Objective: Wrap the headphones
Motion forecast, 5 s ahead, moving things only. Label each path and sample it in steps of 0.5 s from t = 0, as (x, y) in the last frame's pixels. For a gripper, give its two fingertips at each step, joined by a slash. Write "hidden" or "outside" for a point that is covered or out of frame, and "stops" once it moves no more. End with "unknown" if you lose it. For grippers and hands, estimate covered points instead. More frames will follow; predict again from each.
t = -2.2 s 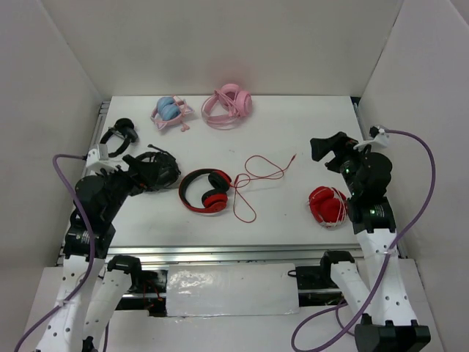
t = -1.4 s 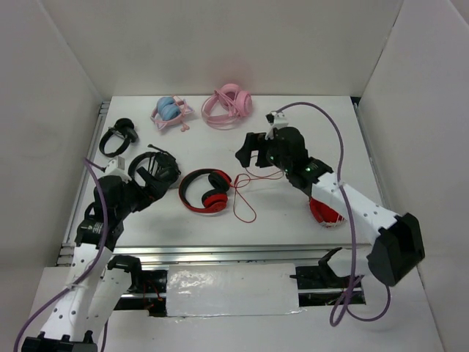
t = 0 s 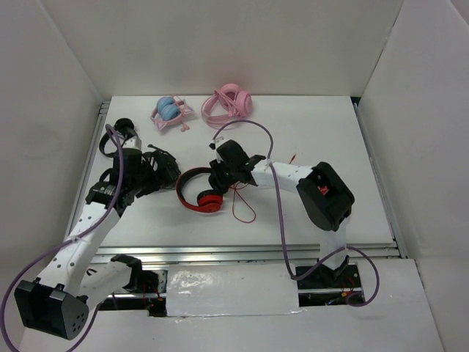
red and black headphones with red cable: (204, 190) (210, 181) (213, 183) (213, 184) (212, 183) (212, 173) (213, 147) (214, 124) (210, 100) (198, 74) (199, 91)
robot's left gripper: (154, 185)/(175, 175) (164, 179)/(187, 175) (171, 180)/(191, 179) (177, 177)/(189, 177) (180, 180)/(192, 180) (184, 179)/(186, 179) (183, 147)/(185, 147) (181, 121)/(183, 121) (173, 109)/(176, 109) (161, 78)/(164, 77) (161, 107)/(163, 105)
robot's right gripper: (219, 183)/(227, 178) (225, 164)/(232, 156) (229, 170)/(236, 160) (228, 170)/(235, 160) (226, 168)/(233, 158) (223, 166)/(231, 155) (231, 149)/(256, 132) (259, 175)/(282, 164) (238, 179)/(257, 166) (213, 161)/(220, 158) (222, 187)/(222, 187)

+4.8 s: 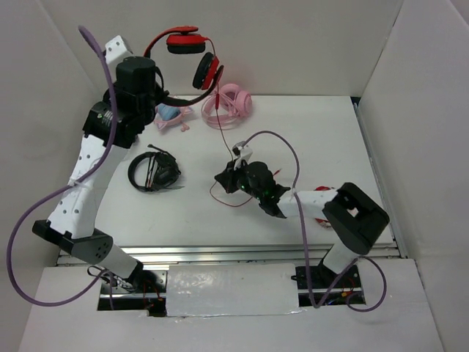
red and black headphones with red cable: (189, 65) (212, 124) (231, 170) (239, 218) (238, 222) (241, 166) (244, 93) (220, 55) (210, 93) (229, 157) (236, 165)
robot's left gripper: (154, 87)/(156, 85) (180, 136)/(182, 135) (203, 159)/(205, 160) (222, 191)/(223, 192) (221, 190)/(222, 192) (212, 147)/(214, 148) (210, 88)/(212, 88) (183, 61)/(186, 60) (166, 101)/(168, 100) (198, 166)/(200, 166) (208, 172)/(210, 173)
robot's right gripper: (216, 176)/(216, 176) (230, 184)/(230, 184) (258, 141)/(258, 141) (274, 100)/(274, 100) (265, 125)/(265, 125) (238, 166)/(239, 166) (201, 167)/(205, 161) (214, 218)/(214, 218) (247, 175)/(247, 175) (274, 119)/(274, 119) (273, 102)/(273, 102)

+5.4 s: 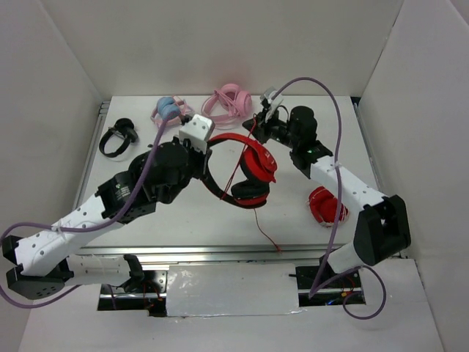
red and black headphones with red cable: (242, 171) (242, 122) (217, 87) (192, 89) (208, 142) (232, 183) (244, 184) (250, 163) (249, 145) (234, 119) (220, 111)
robot's left gripper: (209, 149)/(212, 150) (221, 95)/(223, 97) (173, 74)/(176, 74) (150, 94)/(153, 94) (174, 143)/(176, 143) (210, 169)/(212, 170) (219, 163)/(221, 165) (225, 136)/(227, 138) (213, 123)/(216, 125) (192, 115)/(195, 114) (178, 117)/(180, 116)
robot's right gripper: (242, 124)/(243, 123) (198, 165)/(200, 161) (203, 212)/(203, 212) (217, 202)/(217, 202) (246, 147)/(246, 147) (257, 130)/(257, 130) (240, 149)/(240, 149) (217, 163)/(218, 160) (211, 170)/(212, 167) (212, 177)/(212, 177) (214, 186)/(214, 186)

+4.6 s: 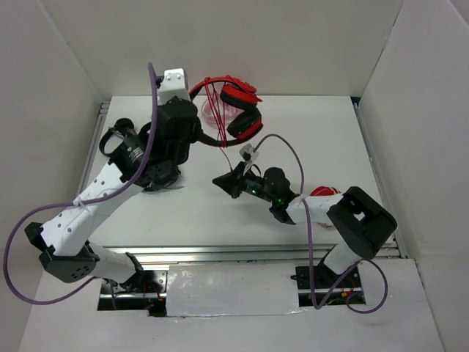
red and black headphones with red cable: (229, 111) (217, 111) (227, 117) (241, 121) (245, 122) (239, 119) (231, 122) (234, 152) (239, 173) (249, 184) (250, 185)
robot's left gripper: (188, 112)/(190, 112) (177, 120)/(179, 119) (187, 121)/(189, 121) (201, 117)/(203, 116) (205, 117)/(208, 117) (195, 113)/(198, 113) (189, 119)/(191, 119) (200, 154)/(202, 153) (213, 173)/(215, 173) (225, 182)/(227, 182) (223, 183)/(225, 183)
robot's right gripper: (213, 180)/(213, 180) (218, 185)/(218, 185) (223, 189)/(242, 175) (222, 175)/(241, 159) (219, 161)/(229, 154) (229, 168)/(229, 168) (217, 200)/(217, 200) (226, 173)/(226, 173) (235, 184)/(235, 184) (241, 192)/(241, 192) (239, 187)/(244, 188)

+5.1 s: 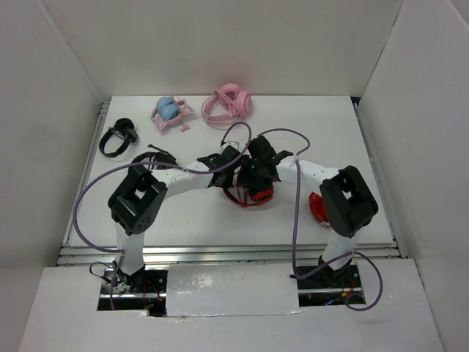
robot's left gripper: (223, 182)/(225, 183) (223, 182)/(225, 182) (218, 182)/(228, 184) (207, 180)/(222, 182) (200, 168)/(223, 170) (170, 175)/(193, 170) (163, 179)/(186, 174) (161, 178)/(183, 172) stops
robot's right gripper: (238, 185)/(244, 186) (237, 181)/(244, 183) (237, 169)/(246, 172) (229, 161)/(238, 163) (234, 156)/(253, 159) (267, 210)/(290, 214) (269, 221)/(293, 222) (266, 216)/(279, 215) (256, 218)/(271, 212) (263, 215)/(273, 207) (253, 220)/(253, 220)

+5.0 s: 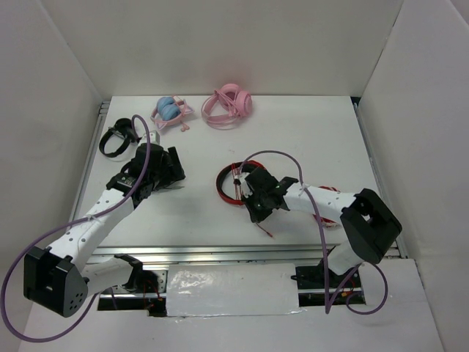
robot's left gripper: (159, 176)/(182, 170) (161, 177)/(183, 171) (183, 187)/(205, 185) (187, 186)/(209, 185) (187, 182)/(208, 181) (184, 182)/(206, 181) (182, 182)/(205, 181) (182, 182)/(204, 181) (180, 183)/(202, 182) (179, 187)/(201, 186) (180, 187)/(201, 186)
robot's right gripper: (253, 221)/(253, 221) (229, 209)/(229, 209) (223, 201)/(225, 202) (218, 187)/(221, 188) (236, 187)/(255, 186) (262, 236)/(285, 233) (257, 231)/(268, 229) (255, 236)/(255, 236) (226, 203)/(226, 203) (230, 186)/(230, 186) (224, 177)/(224, 177)

